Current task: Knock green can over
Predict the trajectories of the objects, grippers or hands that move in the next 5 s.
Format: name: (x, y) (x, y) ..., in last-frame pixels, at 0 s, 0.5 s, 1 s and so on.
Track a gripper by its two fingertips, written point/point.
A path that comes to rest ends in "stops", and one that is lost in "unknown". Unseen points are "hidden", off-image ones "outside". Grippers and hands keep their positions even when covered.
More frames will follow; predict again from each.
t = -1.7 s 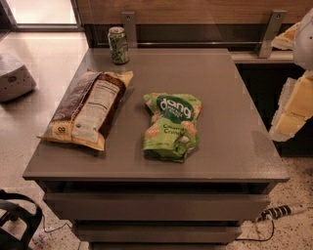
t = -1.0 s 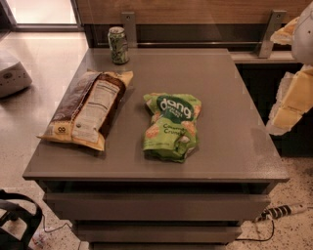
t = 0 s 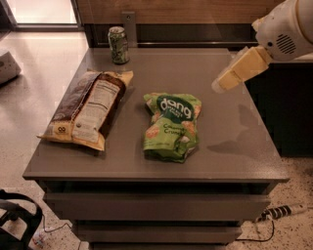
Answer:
robot gripper: (216, 88)/(253, 25) (197, 71)/(227, 25) (179, 54)/(200, 25) (165, 41)/(180, 24) (158, 40)/(172, 22) (141, 35)/(154, 18) (128, 36)/(141, 20) (119, 41)/(132, 26) (115, 46)/(126, 31) (110, 51)/(120, 36) (106, 53)/(116, 37)

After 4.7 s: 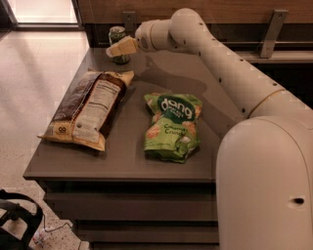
green soda can: (118, 45) (118, 45) (118, 45) (118, 45) (118, 45) (117, 46) (113, 47) (112, 47) (112, 47) (120, 47) (128, 45)
robot gripper: (108, 53)/(118, 37) (105, 53)/(116, 37) (102, 53)/(113, 38) (99, 52)/(111, 38) (97, 51)/(109, 38) (98, 49)/(108, 39) (101, 46)/(106, 40) (100, 45)/(105, 40) (100, 45)/(105, 41) (108, 46)/(113, 40) (117, 46)/(121, 40)

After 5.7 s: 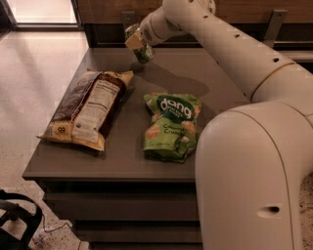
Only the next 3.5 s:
green soda can: (139, 43) (145, 45) (149, 47) (147, 52) (141, 59) (137, 61) (133, 63) (132, 63)
robot gripper: (127, 45)/(131, 39) (132, 47)/(136, 40) (135, 50)/(139, 42) (134, 56)/(138, 47) (130, 62)/(134, 54) (125, 67)/(130, 58) (121, 71)/(126, 62) (121, 71)/(126, 62)

